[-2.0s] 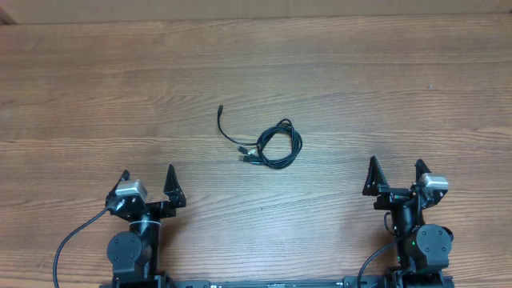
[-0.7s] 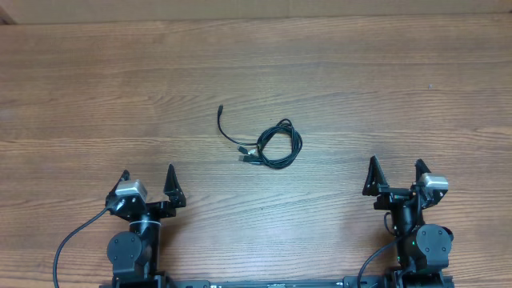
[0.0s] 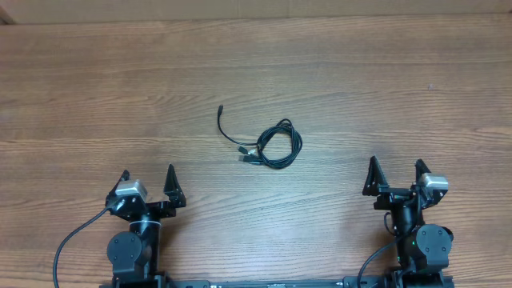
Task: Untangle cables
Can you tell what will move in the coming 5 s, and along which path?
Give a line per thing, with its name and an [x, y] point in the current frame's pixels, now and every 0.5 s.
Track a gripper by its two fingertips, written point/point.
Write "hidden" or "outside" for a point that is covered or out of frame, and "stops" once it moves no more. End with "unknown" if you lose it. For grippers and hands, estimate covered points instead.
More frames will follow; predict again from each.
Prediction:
robot's left gripper: [129, 172]/[169, 166] [129, 172]/[169, 166] [129, 172]/[169, 166] [129, 172]/[170, 166] [129, 172]/[169, 166] [134, 161]/[177, 163] [115, 161]/[168, 168] [145, 137]/[188, 135] [188, 145]/[225, 140] [208, 146]/[245, 144] [234, 147]/[234, 147]
robot's right gripper: [375, 159]/[416, 161] [375, 159]/[416, 161] [375, 159]/[416, 161] [375, 159]/[416, 161] [375, 159]/[416, 161] [368, 161]/[407, 160] [371, 168]/[412, 156] [380, 150]/[421, 146] [347, 125]/[382, 137] [339, 124]/[372, 138] [344, 130]/[366, 139]

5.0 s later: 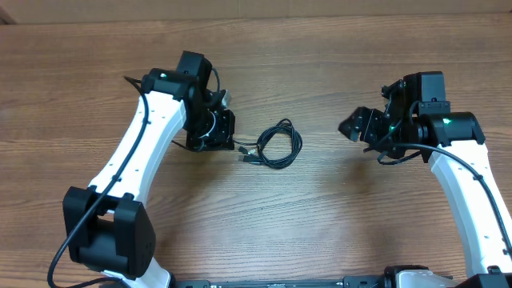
robot's left gripper: [234, 147]/[234, 147] [253, 151]/[253, 151] [264, 153]/[265, 153] [256, 155]/[293, 155] [262, 148]/[299, 151] [285, 141]/[286, 141] [286, 166]/[305, 170] [282, 169]/[293, 172] [255, 144]/[266, 144] [255, 140]/[268, 140] [262, 144]/[264, 144]
robot's right gripper: [344, 130]/[366, 139] [355, 136]/[355, 136] [338, 130]/[371, 145] [339, 128]/[370, 146] [341, 125]/[373, 143] [357, 125]/[359, 127] [344, 110]/[373, 124] [346, 133]/[360, 141] [334, 141]/[344, 148] [308, 156]/[319, 163] [293, 155]/[308, 163]

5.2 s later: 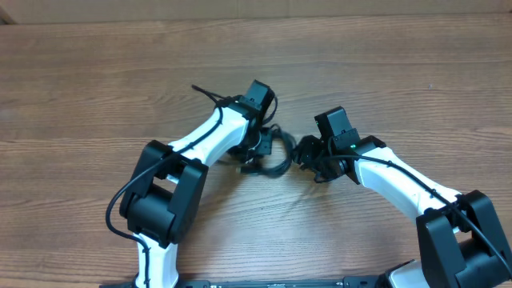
black coiled cable bundle: [265, 154] [235, 182] [235, 182] [235, 182] [235, 182] [237, 182] [241, 182] stops
robot's left gripper: [254, 154]/[258, 154] [210, 187]/[231, 190] [214, 171]/[239, 174] [221, 150]/[243, 150] [218, 153]/[225, 154] [222, 165]/[234, 166] [228, 171]/[232, 171] [227, 170]/[245, 171] [222, 177]/[230, 177] [218, 186]/[226, 186] [231, 197]/[238, 196]

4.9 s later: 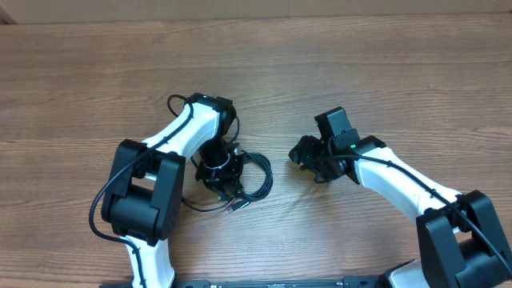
robot's left gripper: [225, 197]/[234, 196] [237, 194]/[247, 193] [225, 196]/[245, 194] [234, 204]/[247, 203] [231, 194]/[243, 191] [242, 183]/[252, 179] [238, 184]/[253, 179] [219, 199]/[235, 196] [212, 201]/[233, 198] [224, 183]/[238, 179] [219, 173]/[229, 170]
robot's right gripper: [292, 155]/[310, 165] [292, 155]/[310, 165] [292, 155]/[310, 165] [285, 157]/[302, 164] [276, 154]/[294, 159] [271, 172]/[282, 175] [263, 175]/[278, 179] [265, 162]/[283, 166] [266, 163]/[284, 168] [265, 163]/[283, 168] [267, 167]/[280, 170]

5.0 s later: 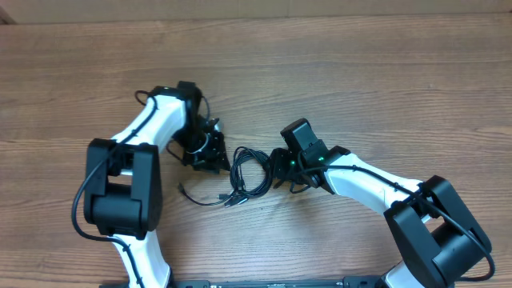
black coiled cable bundle: [244, 178] [247, 174] [252, 168] [252, 167] [253, 170] [253, 173] [254, 175] [254, 175] [255, 175] stops
robot's left gripper: [219, 173]/[229, 170] [236, 171]/[239, 170] [241, 155]/[244, 156] [244, 158]/[246, 160] [250, 162]/[252, 164] [245, 163]/[257, 168] [218, 154]/[234, 156] [187, 161]/[204, 157] [201, 170]/[201, 170] [235, 164]/[235, 164] [251, 178]/[252, 178]

